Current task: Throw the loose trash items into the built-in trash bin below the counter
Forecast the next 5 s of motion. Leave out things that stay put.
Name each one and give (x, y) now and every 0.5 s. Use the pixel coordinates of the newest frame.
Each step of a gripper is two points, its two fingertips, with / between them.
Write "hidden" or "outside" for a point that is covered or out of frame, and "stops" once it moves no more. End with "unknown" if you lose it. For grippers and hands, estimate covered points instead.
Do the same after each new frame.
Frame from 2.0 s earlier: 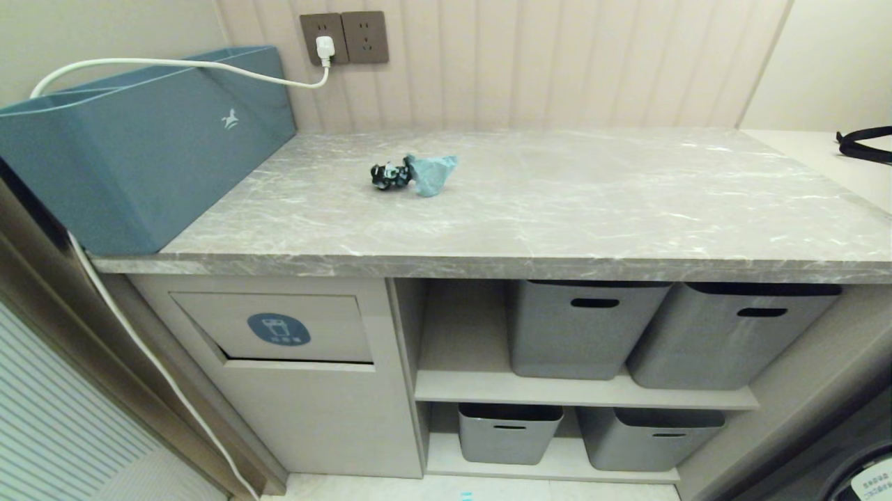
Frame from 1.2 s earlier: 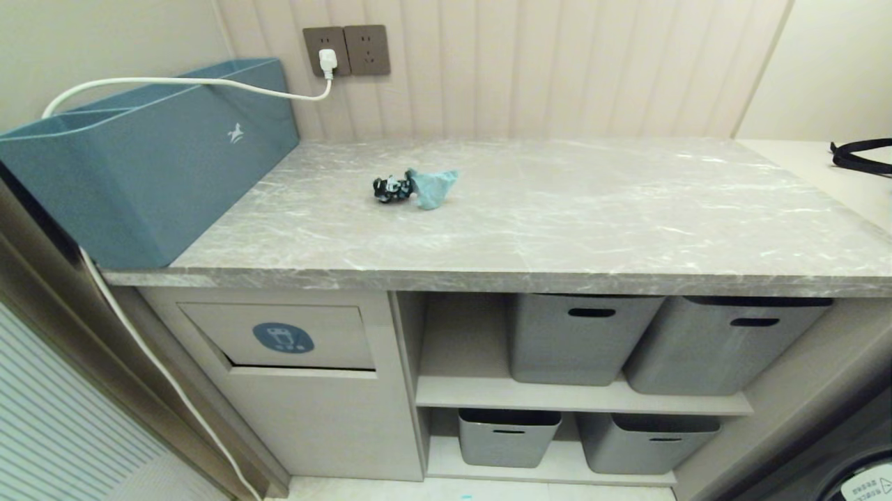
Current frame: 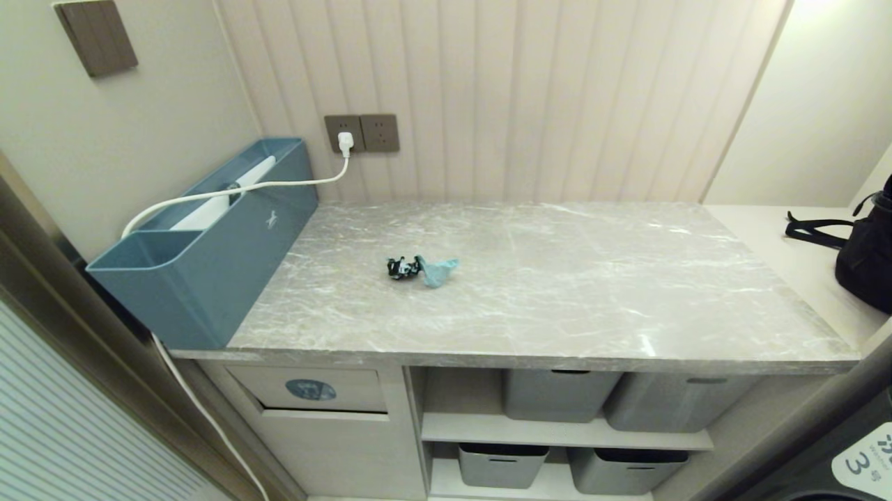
black patterned wrapper: (404, 269) (405, 275) (406, 280) (406, 280) (406, 280) (406, 280) (406, 280) (408, 280) (416, 282) (420, 283) hidden
light blue wrapper: (438, 271) (439, 278) (440, 284) (440, 284) (440, 284) (440, 284) (440, 284) (440, 286) (437, 291) (436, 294) hidden
robot's left gripper: outside outside outside (252, 292)/(274, 297) (348, 251)/(391, 249) (380, 225)/(424, 223) (395, 249)/(438, 249) (405, 262)/(449, 264) (405, 273)/(449, 278) (417, 268)/(433, 270) (413, 263)/(414, 263)

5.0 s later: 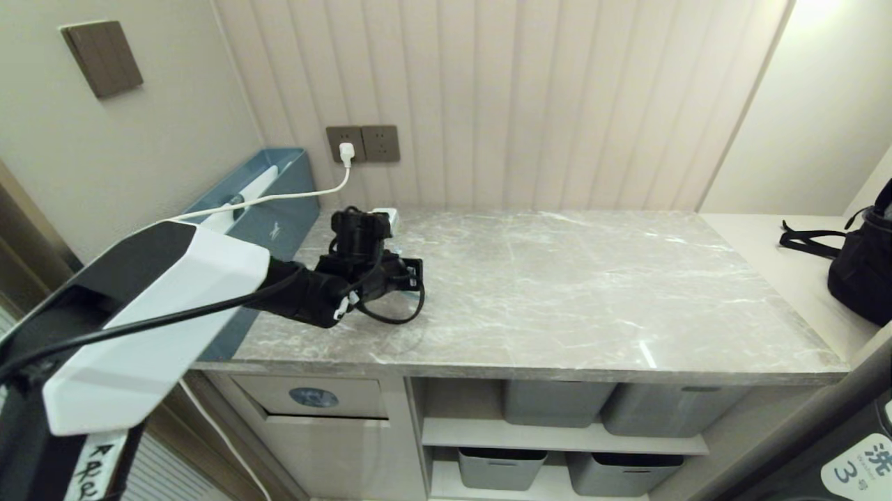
black patterned wrapper: hidden hidden hidden (61, 315) (43, 317) (35, 328) (59, 363) (70, 353) (78, 367) (93, 380) (110, 373)
light blue wrapper: hidden (374, 291) (237, 319) (97, 370) (90, 380) (92, 399) (110, 447) (128, 435) (134, 449) (144, 463) (160, 456)
trash bin flap with blue logo: (314, 397) (314, 397) (314, 397) (314, 397) (314, 397) (312, 394) (308, 385) (300, 370) (288, 347) (274, 319) (260, 293)
robot's left gripper: (413, 263)/(414, 263) (385, 259)/(386, 259) (234, 255)/(236, 255) (64, 302)/(67, 302) (73, 297)/(76, 297) (84, 328)/(86, 328) (109, 370)/(112, 370) (125, 355)/(127, 355) (128, 369)/(130, 369) (149, 392)/(151, 392) (174, 387)/(176, 387)

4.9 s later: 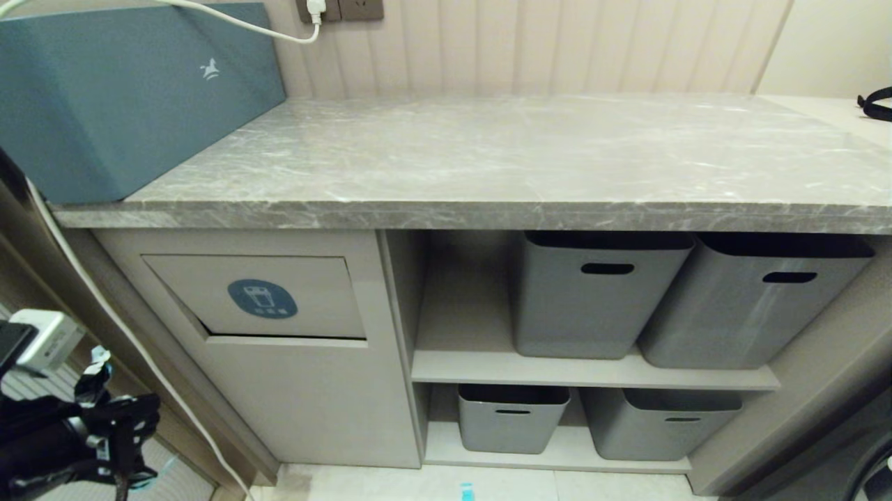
black patterned wrapper: (99, 381) (140, 350) (181, 320) (219, 291) hidden hidden hidden hidden hidden hidden hidden
light blue wrapper: (149, 468) (191, 424) (233, 381) (273, 340) (289, 319) (301, 302) (306, 300) (317, 292) hidden hidden hidden
trash bin flap with blue logo: (262, 296) (255, 283) (249, 269) (243, 256) (243, 251) (244, 246) (244, 244) (244, 241) (242, 252) stops
robot's left gripper: (154, 393)/(156, 393) (207, 376)/(209, 376) (236, 318)/(238, 318) (260, 286)/(262, 286) (279, 279)/(280, 279) (285, 264)/(286, 264) (287, 263)/(289, 263) (275, 261)/(306, 260) (263, 263)/(310, 260) (243, 279)/(246, 279) (165, 322)/(167, 322)

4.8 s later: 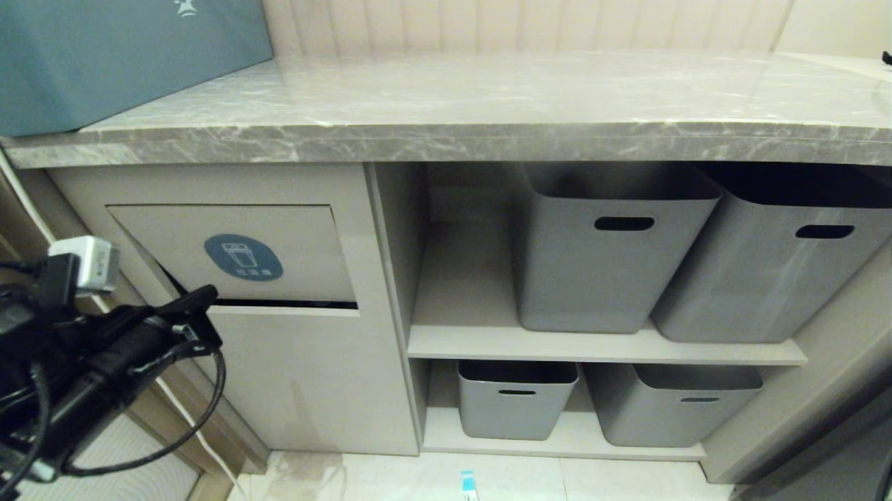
trash bin flap with blue logo: (243, 253) (243, 254) (243, 256) (251, 247) (265, 233) (277, 220) stops
robot's left gripper: (208, 284)/(210, 284) (74, 462)/(77, 461) outside outside stops

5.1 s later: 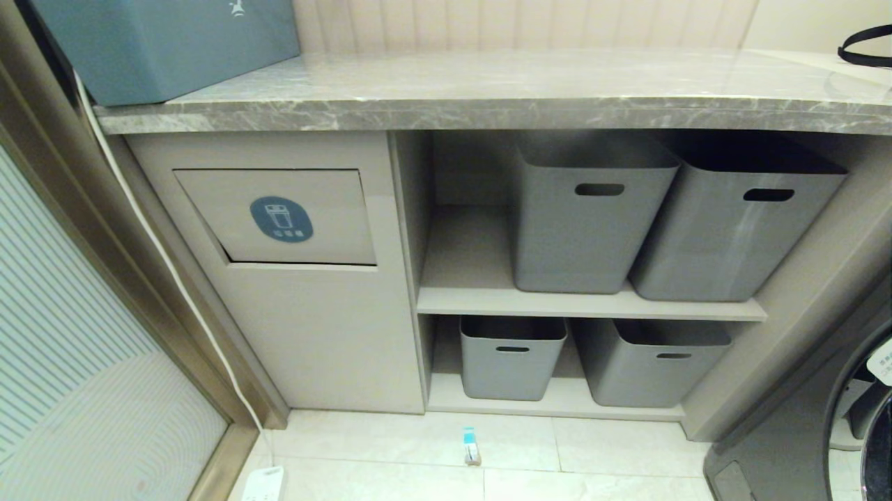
trash bin flap with blue logo: (280, 217) (267, 204) (254, 191) (224, 166) (180, 133) (126, 97) (61, 58) (42, 34) (29, 26) (23, 24) (21, 24)
robot's left gripper: outside outside outside outside outside outside outside outside outside outside (141, 405)/(143, 406)

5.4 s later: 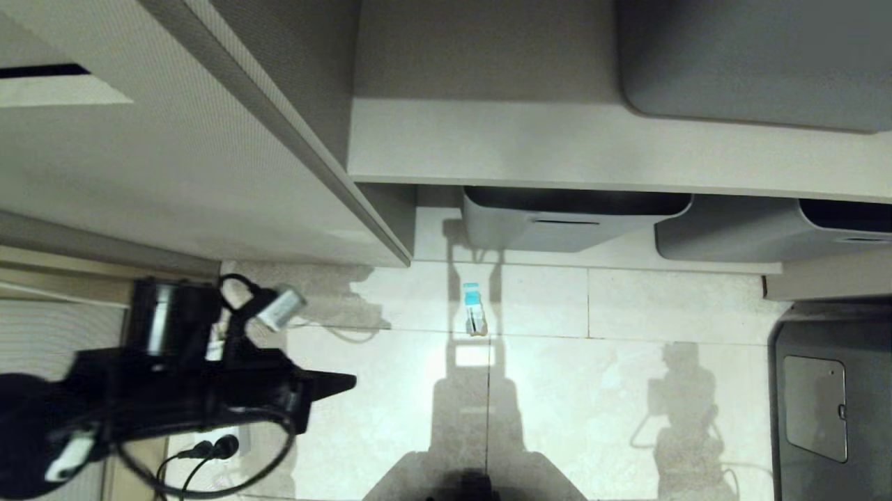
robot's left gripper: (353, 379)/(354, 380) (498, 380)/(507, 384) (471, 366)/(505, 384) (465, 333)/(507, 352) (464, 322)/(507, 340) (461, 314)/(502, 340) (461, 302)/(496, 337) (465, 297)/(500, 334) (471, 301)/(500, 345) (476, 303)/(498, 351) (471, 297)/(489, 345)

